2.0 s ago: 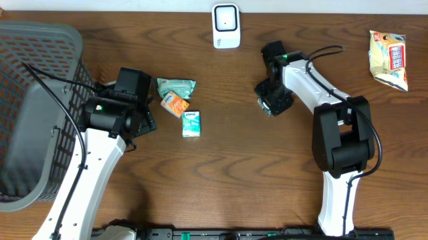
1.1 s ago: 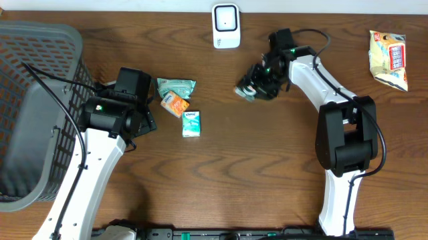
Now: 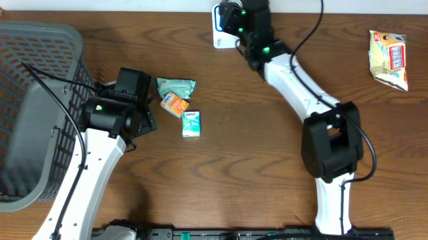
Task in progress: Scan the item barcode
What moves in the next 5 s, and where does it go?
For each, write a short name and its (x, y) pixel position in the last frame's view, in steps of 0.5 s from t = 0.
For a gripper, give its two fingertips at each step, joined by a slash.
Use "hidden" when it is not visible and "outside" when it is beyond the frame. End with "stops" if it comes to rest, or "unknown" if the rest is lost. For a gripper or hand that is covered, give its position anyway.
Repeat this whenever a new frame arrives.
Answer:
small dark green box with round label: (231, 12) (232, 7) (233, 8) (247, 9) (313, 16) (355, 42) stops
robot's right gripper: (222, 5)/(236, 10) outside/(243, 4) (226, 10)/(240, 12) (233, 16)/(248, 19) (321, 21)/(340, 29) (344, 48)/(372, 62) (278, 66)/(302, 79) (213, 105)/(241, 105) (188, 122)/(215, 114) stops

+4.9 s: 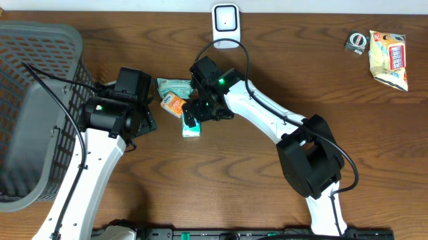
teal tissue pack: (191, 124) (191, 124) (191, 124) (191, 124) (192, 125) (194, 126) (201, 115) (233, 92) (237, 96) stops
robot's right gripper: (187, 122)/(214, 114) (190, 120)/(211, 116) (193, 121)/(207, 120) (188, 124)/(205, 124) (189, 125)/(198, 126) (196, 127)/(196, 127) (199, 119)/(199, 119) (234, 92)/(234, 92) (238, 98)/(238, 98) stops

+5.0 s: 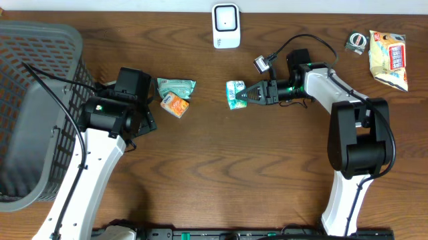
teal tissue pack: (236, 95) (235, 95) (235, 95) (235, 95) (235, 95) (227, 98) (236, 99) hidden hidden hidden hidden
robot's right gripper: (237, 96)/(237, 96) (236, 97)/(236, 97) (235, 97)/(235, 97) (235, 97)/(235, 97) (235, 97)/(235, 97) (228, 99)/(228, 99) (236, 107)/(236, 107) (239, 40)/(239, 40) (236, 14)/(236, 14) outside (233, 12)/(233, 12)

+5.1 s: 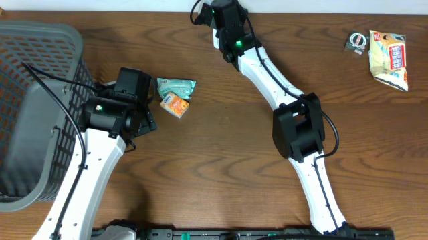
orange tissue pack: (175, 104) (175, 104) (175, 104) (175, 104) (175, 104) (175, 104) (175, 104) (175, 104) (175, 105) (190, 109) (225, 115)
robot's right gripper: (233, 11)/(233, 11) (231, 15)/(231, 15) (238, 12)/(238, 12) (334, 23)/(334, 23) (357, 50)/(388, 49) (333, 55)/(365, 55) (260, 45)/(274, 44) (187, 90)/(193, 87) (171, 99)/(171, 99) (185, 110)/(185, 110) (226, 111)/(227, 110)

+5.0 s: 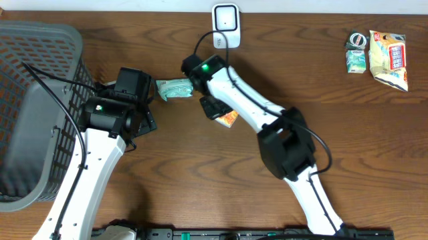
robot's right gripper: (226, 111)/(227, 110) (214, 122)/(222, 118) (226, 134)/(230, 132) (237, 102)/(252, 96) (202, 110)/(232, 103) (180, 116)/(211, 109) (205, 100)/(236, 104) (220, 103)/(248, 114) (216, 111)/(237, 120) (221, 113)/(245, 115) (229, 102)/(260, 102)

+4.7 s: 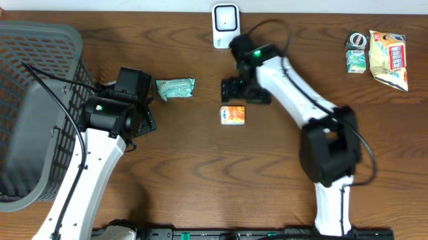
orange tissue pack: (233, 115) (233, 115) hidden hidden (229, 103) (229, 103) (228, 103) (228, 103) (228, 104) (223, 107) (236, 96)
robot's right gripper: (226, 99)/(255, 100) (227, 119)/(249, 117) (236, 128)/(236, 128) (239, 111)/(241, 111) (232, 89)/(242, 91) (221, 94)/(243, 102) (225, 101)/(240, 106) (226, 98)/(240, 103) (232, 104)/(232, 104) (223, 106)/(223, 106) (238, 92)/(238, 92)

